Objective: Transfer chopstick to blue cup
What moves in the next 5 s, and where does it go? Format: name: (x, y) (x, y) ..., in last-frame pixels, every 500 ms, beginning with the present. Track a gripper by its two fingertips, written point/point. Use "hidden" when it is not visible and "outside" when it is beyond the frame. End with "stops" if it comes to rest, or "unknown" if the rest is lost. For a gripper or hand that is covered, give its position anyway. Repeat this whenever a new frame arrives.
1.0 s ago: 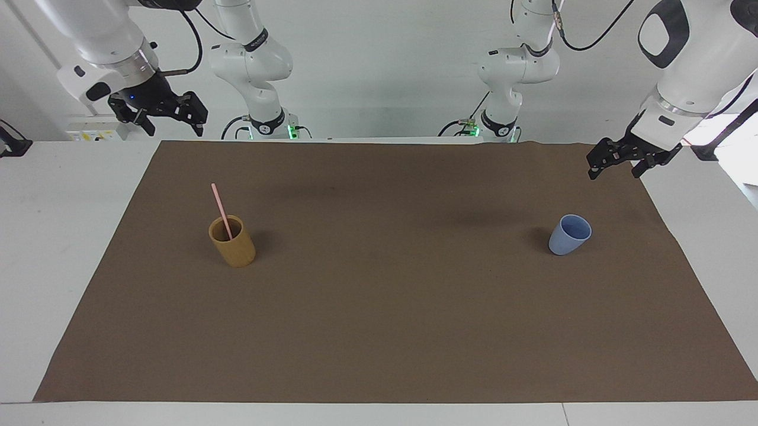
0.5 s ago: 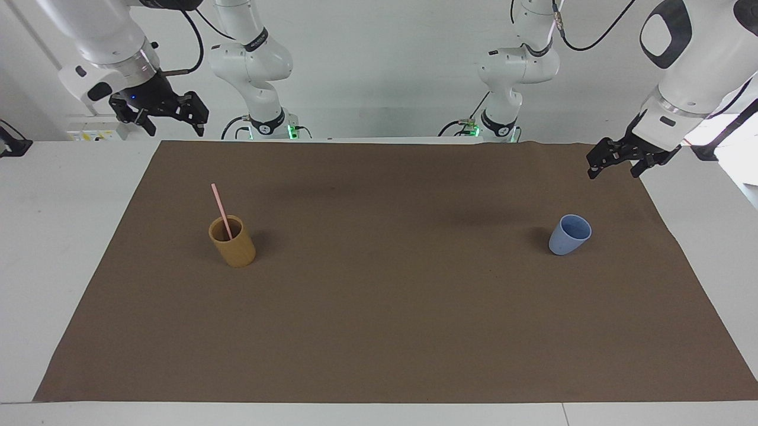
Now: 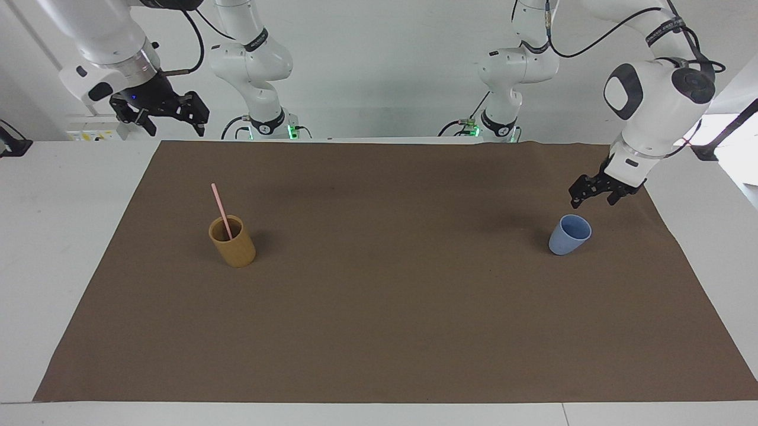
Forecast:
blue cup: (570, 234) (570, 234) (564, 236) (517, 238) (439, 233) (416, 230) stops
robot's left gripper: (576, 205)/(610, 201) (582, 224)/(613, 219) (573, 233)/(594, 230) (540, 241)/(541, 241) (438, 225)/(439, 225) (428, 231)/(430, 231) (420, 227)/(434, 226) (471, 203)/(505, 194) (615, 185)/(654, 180) (622, 179)/(662, 175) (598, 172)/(638, 169)
robot's right gripper: (156, 132)/(200, 133) (156, 132)/(200, 133) (156, 133)/(200, 133) (156, 133)/(201, 133) (157, 133)/(201, 133) (158, 133)/(202, 134) (169, 146)/(211, 144) (189, 190)/(225, 182) (200, 204)/(227, 197) (206, 203)/(226, 198) (215, 201)/(222, 200)

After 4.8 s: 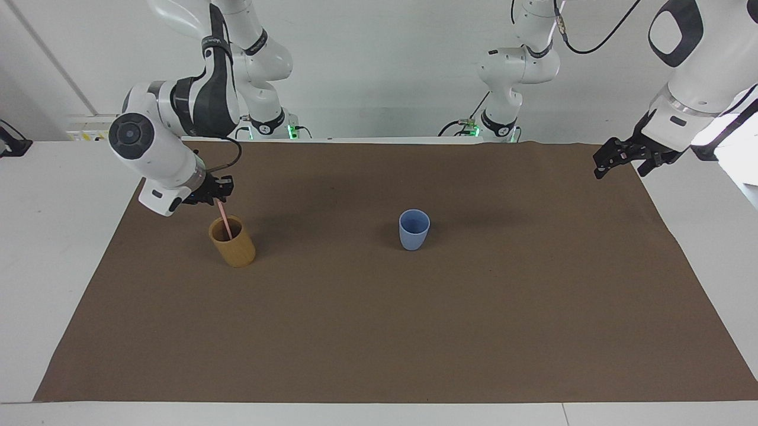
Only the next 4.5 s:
pink chopstick: (225, 220) (222, 217) (215, 176) (322, 173) (408, 177) (419, 189) (416, 202) (419, 207) stops
robot's right gripper: (212, 202)/(224, 199) (213, 196)/(216, 195) (197, 137)/(201, 136) (324, 121)/(327, 121) (416, 148)/(420, 148) (424, 156)/(427, 157) (420, 168)/(424, 169) (388, 175)/(418, 183) (223, 190)/(264, 195) (147, 129)/(194, 134)

